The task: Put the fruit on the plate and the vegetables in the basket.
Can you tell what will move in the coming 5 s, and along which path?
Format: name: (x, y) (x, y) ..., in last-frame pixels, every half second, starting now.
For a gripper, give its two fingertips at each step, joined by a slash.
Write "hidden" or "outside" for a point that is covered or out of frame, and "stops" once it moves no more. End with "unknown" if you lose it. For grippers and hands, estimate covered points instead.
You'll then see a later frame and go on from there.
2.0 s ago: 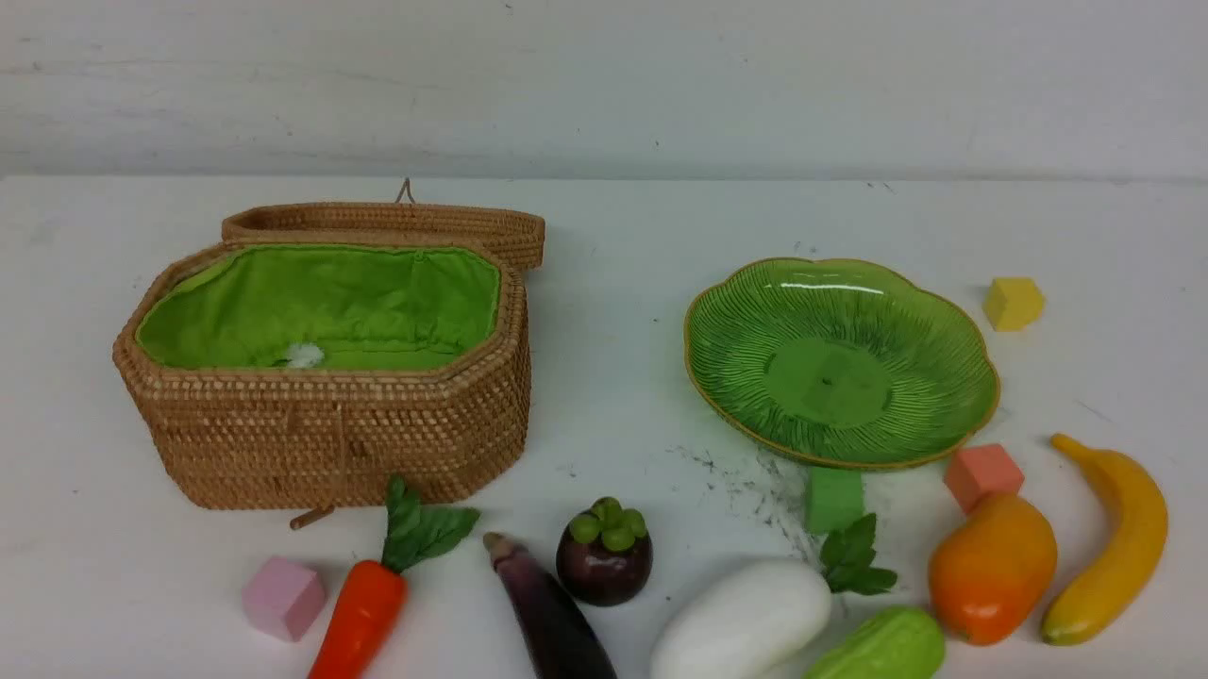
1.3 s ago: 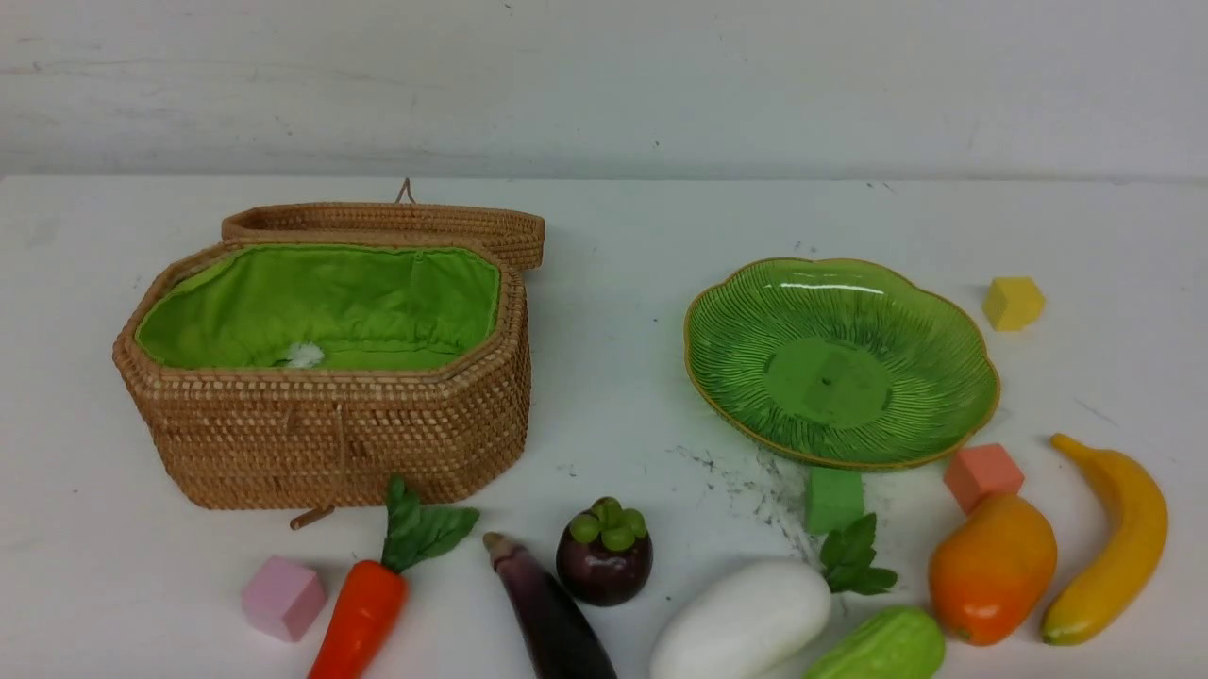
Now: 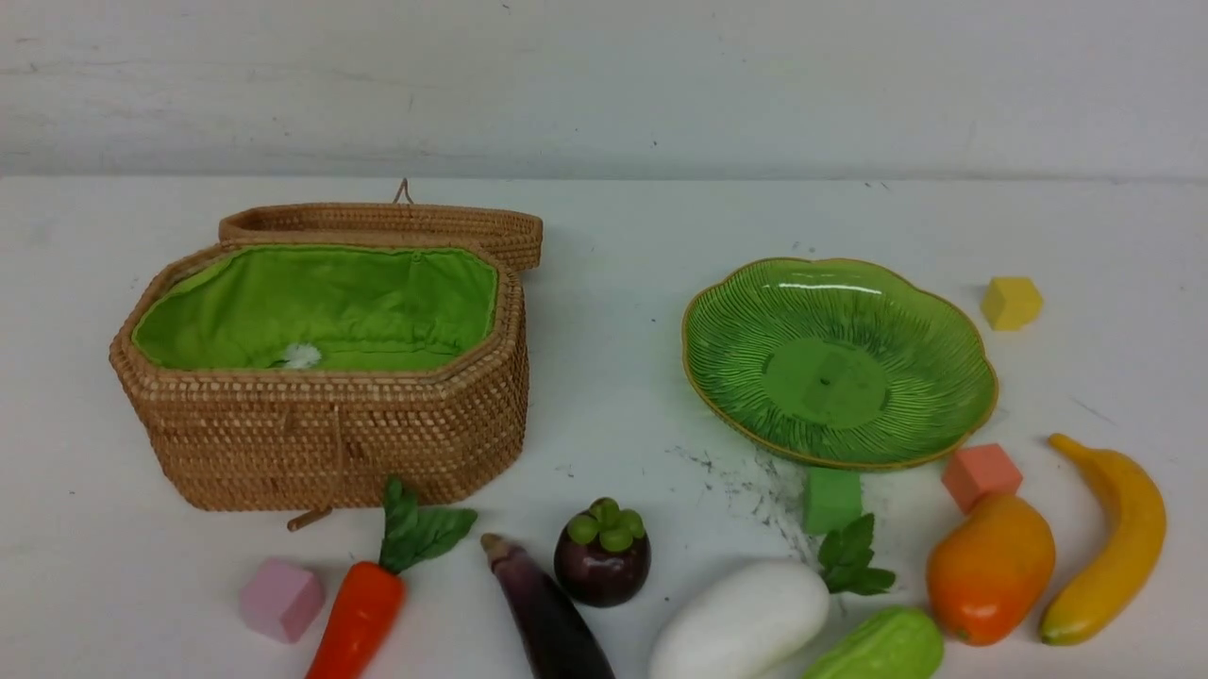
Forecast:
orange carrot with green leaves: (372, 600) (372, 600) (372, 600) (375, 602) (350, 493) (297, 297) (328, 303) (372, 364) hidden (372, 364) hidden
robot's left gripper: outside outside (188, 621)/(243, 615) (298, 639)/(382, 677) (355, 652)/(401, 671) (168, 206)/(205, 250) (277, 267)/(300, 328) (242, 229)/(347, 264) (494, 468)/(592, 498) (553, 495)/(639, 537) (559, 539)/(636, 580)

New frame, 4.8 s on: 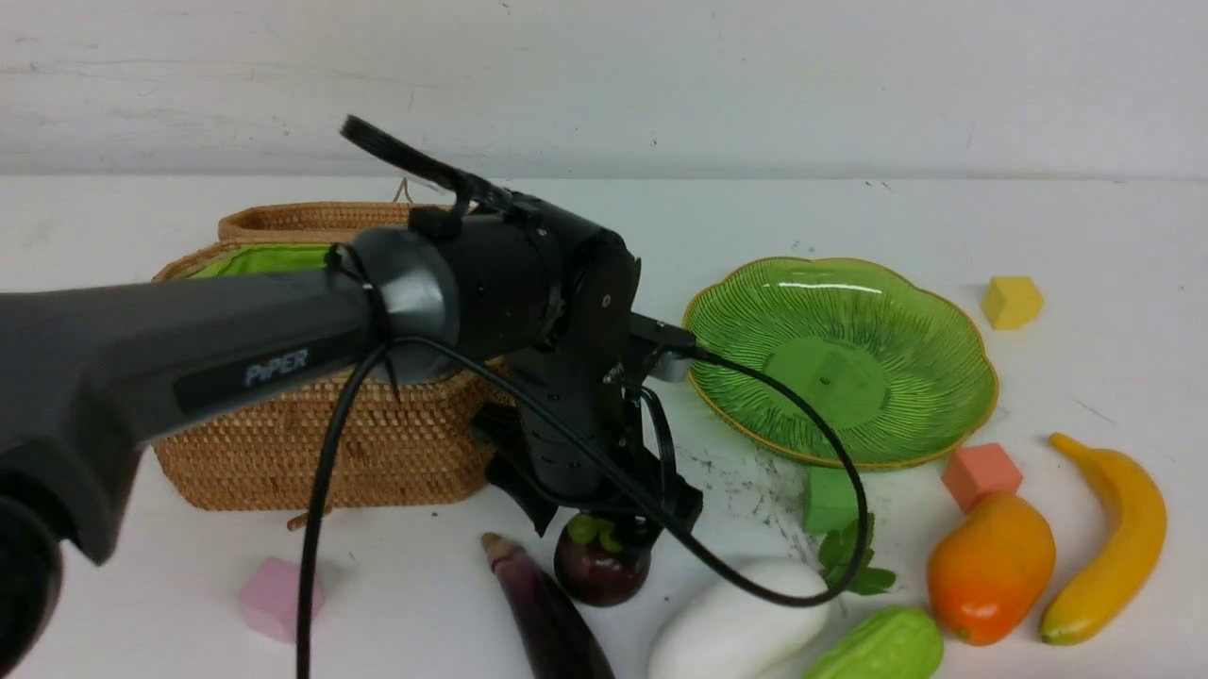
dark purple mangosteen: (604, 555) (597, 551) (621, 522) (771, 363) (813, 311) (783, 330) (754, 349) (742, 356) stops
purple eggplant: (553, 622) (553, 622) (553, 622) (553, 622) (553, 622) (553, 622) (553, 622) (553, 622) (494, 502) (383, 275) (270, 226)
robot's left gripper: (558, 518)/(641, 559) (563, 538)/(634, 577) (581, 516)/(655, 552) (771, 284)/(853, 303) (774, 344)/(844, 363) (707, 328)/(800, 356) (561, 335)/(659, 364) (483, 564)/(583, 539) (499, 654)/(572, 644) (453, 312)/(522, 325) (292, 196)/(325, 242)

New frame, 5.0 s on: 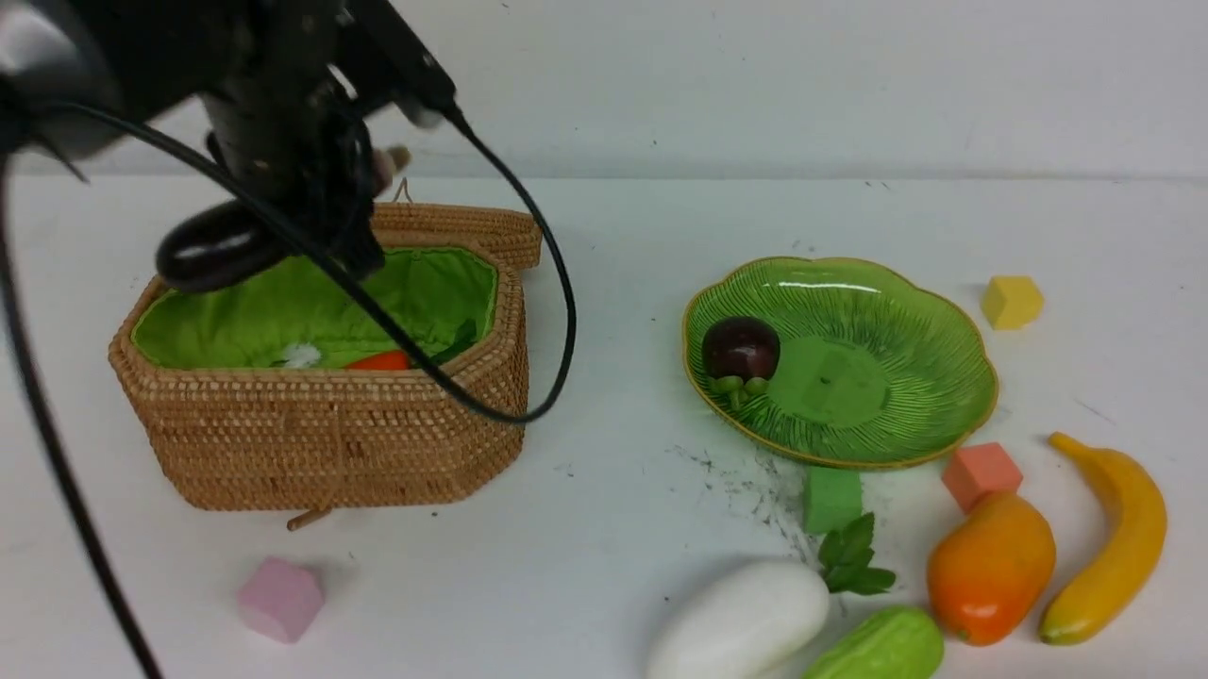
purple eggplant: (270, 226) (340, 343) (353, 346) stops
robot's left gripper: (292, 196)/(325, 242) (320, 271)/(369, 349) (159, 117)/(241, 181) outside outside outside outside outside stops

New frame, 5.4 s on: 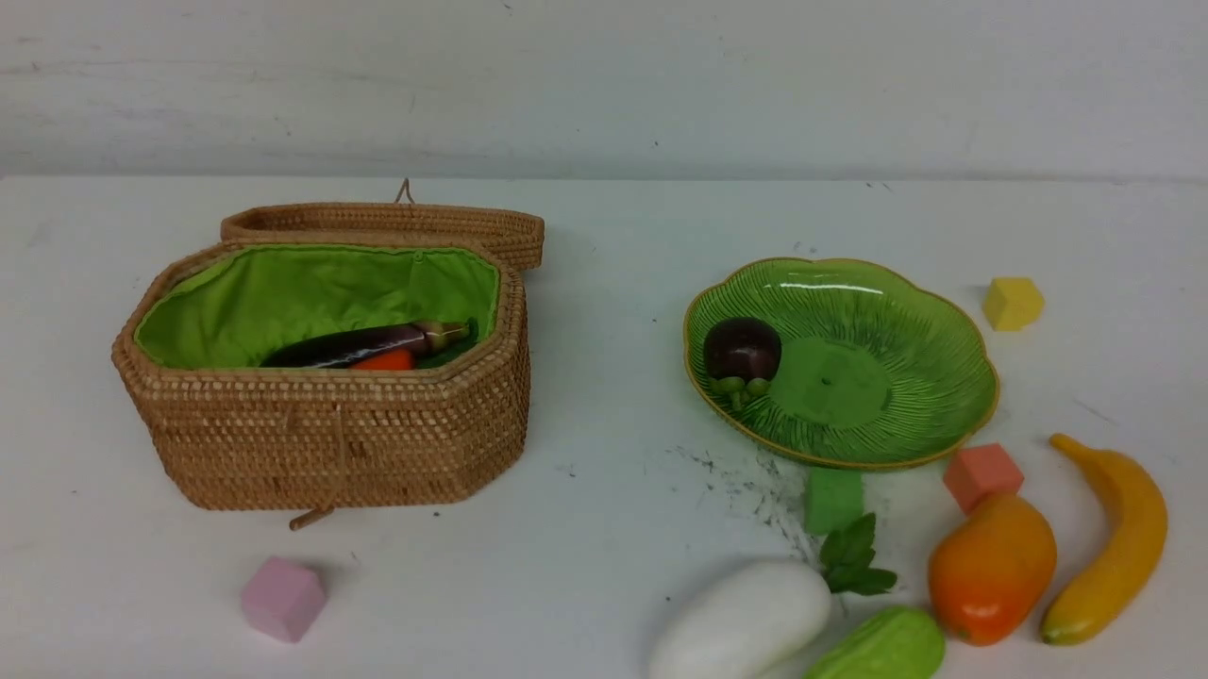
orange mango: (991, 568) (991, 568) (991, 568) (997, 564) (997, 561) (1004, 573) (981, 537) (934, 464) (887, 391) (868, 361) (866, 358)
robot's right gripper: outside (1173, 461)/outside (1035, 543)/(1087, 549) (965, 529)/(1065, 582) (950, 544)/(1036, 594) (950, 550)/(1037, 594) (979, 527)/(1073, 570) (962, 301)/(1051, 333) (840, 328)/(906, 356) (882, 303)/(973, 335) (877, 552)/(985, 591)

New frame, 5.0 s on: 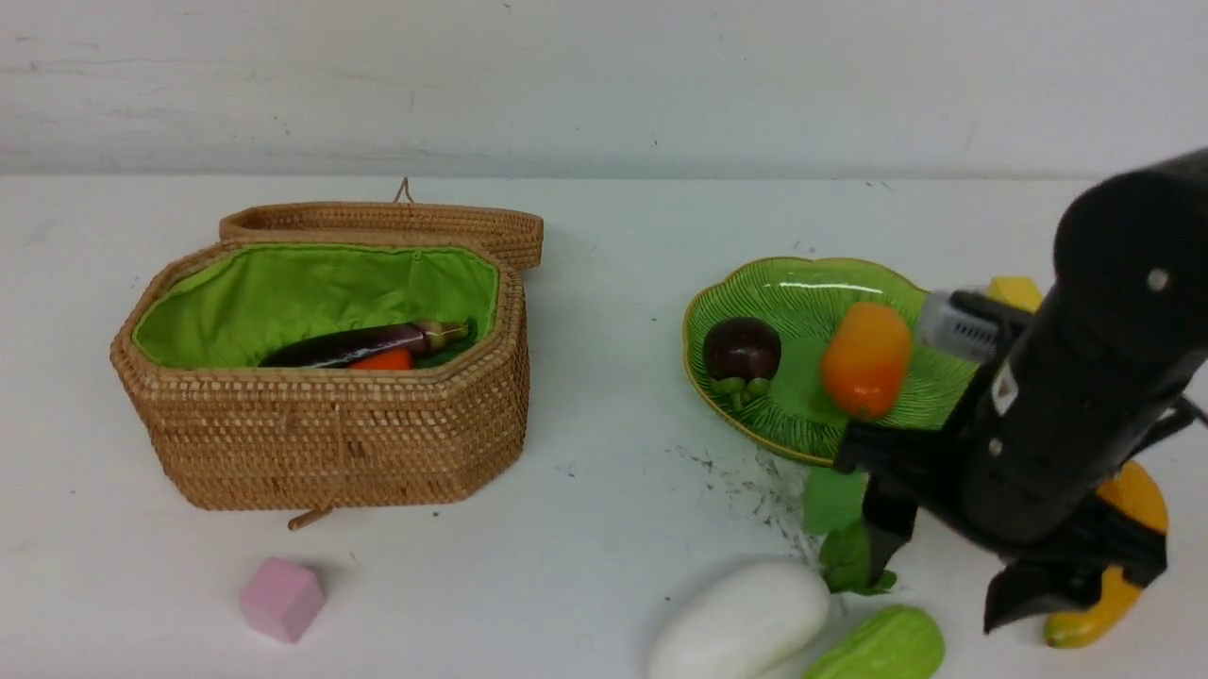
orange mango: (866, 358) (877, 356) (896, 358) (883, 357) (871, 355) (883, 356) (879, 356) (875, 356) hidden hidden hidden
light green gourd: (874, 658) (878, 661) (893, 662) (894, 514) (706, 227) (446, 128) hidden hidden hidden hidden hidden
robot's right gripper: (877, 552)/(985, 591) (839, 664)/outside outside (871, 606)/(957, 649) (692, 148)/(773, 159) (293, 246)/(356, 217) (332, 302)/(413, 268) (499, 101)/(574, 67) (823, 554)/(798, 454) (771, 636)/(744, 541) outside/(758, 624)

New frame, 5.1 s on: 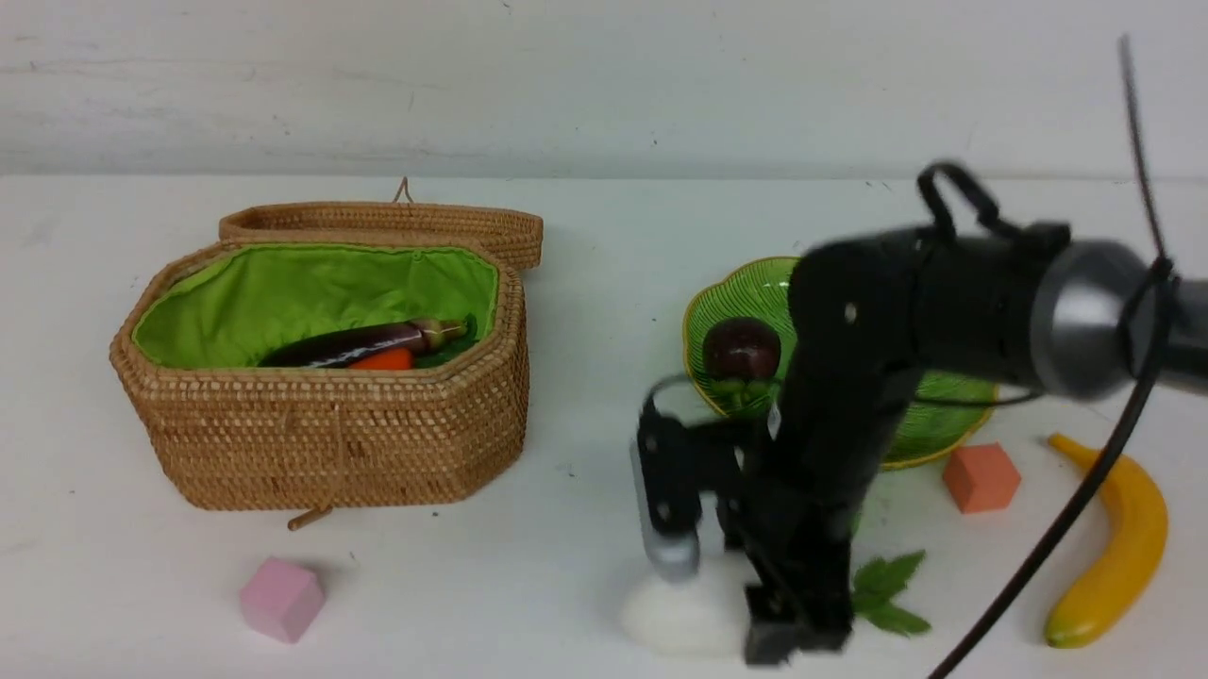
orange mango: hidden (874, 356) (874, 356) (874, 356) (874, 356) (874, 356) (874, 356) (873, 356) (870, 354) (858, 350) (849, 347)
white radish with green leaves: (748, 605) (453, 180) (370, 160) (339, 243) (308, 325) (302, 341) stops
yellow banana: (1121, 539) (1121, 539) (1121, 539) (1121, 539) (1121, 539) (1120, 537) (1109, 483) (1067, 378) (959, 382) (908, 384) (895, 385)
robot's right gripper: (761, 667)/(736, 585) (437, 189)/(470, 113) (284, 267)/(324, 203) (330, 267)/(378, 190) (836, 210)/(903, 167) (1096, 472)/(1186, 500) (1066, 529)/(1129, 557) (1039, 317)/(1081, 342) (924, 355)/(959, 378) (911, 329)/(983, 374) (1168, 298)/outside

